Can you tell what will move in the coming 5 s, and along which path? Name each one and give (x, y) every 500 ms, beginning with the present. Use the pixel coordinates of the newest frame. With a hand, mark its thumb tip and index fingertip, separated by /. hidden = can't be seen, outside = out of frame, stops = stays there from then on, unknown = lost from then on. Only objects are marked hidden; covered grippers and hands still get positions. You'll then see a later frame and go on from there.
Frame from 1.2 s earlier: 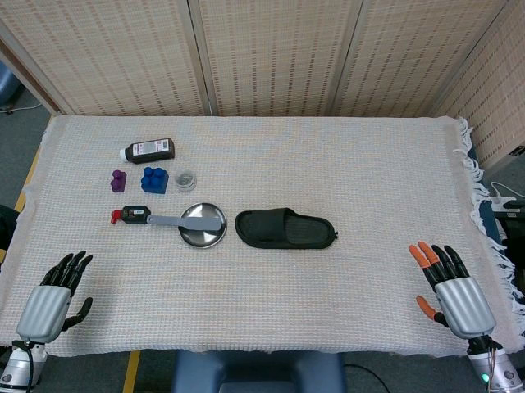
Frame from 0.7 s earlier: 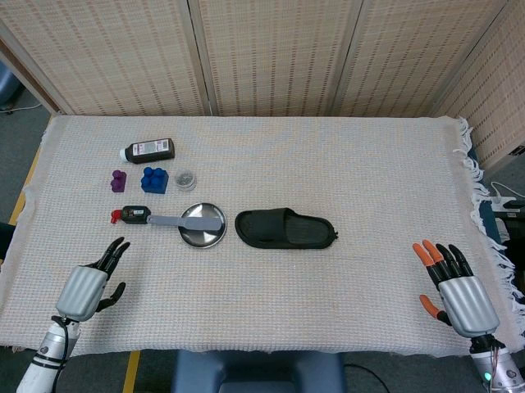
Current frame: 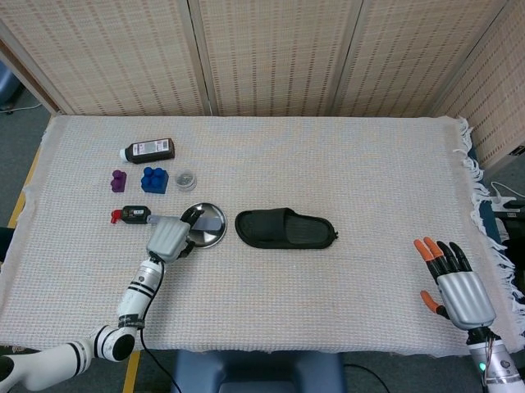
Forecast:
gray shoe brush: (185, 222) (185, 222) (185, 223) (183, 224) (185, 219) (206, 221) (230, 226) (235, 224) (241, 225) (248, 227) (235, 224)
left robot hand: (193, 243)/(203, 211) (192, 234)/(200, 208) (192, 230)/(198, 211) (192, 230)/(198, 210) (196, 227)/(200, 205) (215, 230)/(220, 207) (238, 236)/(244, 213) (243, 234)/(250, 211) (247, 234)/(254, 213) (255, 237)/(263, 217) (245, 234)/(253, 213)
right robot hand: (422, 292)/(416, 241) (424, 291)/(418, 240) (423, 291)/(417, 240) (408, 286)/(397, 238) (354, 265)/(331, 230) (329, 265)/(305, 237) (322, 267)/(299, 241) (323, 267)/(300, 241) (325, 268)/(301, 241) stops

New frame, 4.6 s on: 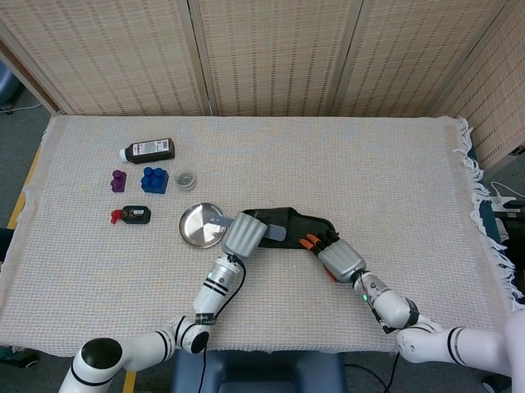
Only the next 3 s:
gray shoe brush: (249, 228) (231, 223) (202, 224) (186, 223) stops
left robot hand: (257, 237)/(265, 218) (242, 233)/(250, 212) (216, 233)/(222, 211) (204, 235)/(208, 211) (205, 238)/(211, 208) (179, 253)/(183, 214) (139, 272)/(138, 229)
right robot hand: (325, 268)/(301, 241) (328, 265)/(306, 240) (338, 259)/(314, 221) (345, 257)/(319, 212) (349, 259)/(324, 213) (377, 270)/(360, 221) (413, 286)/(406, 233)

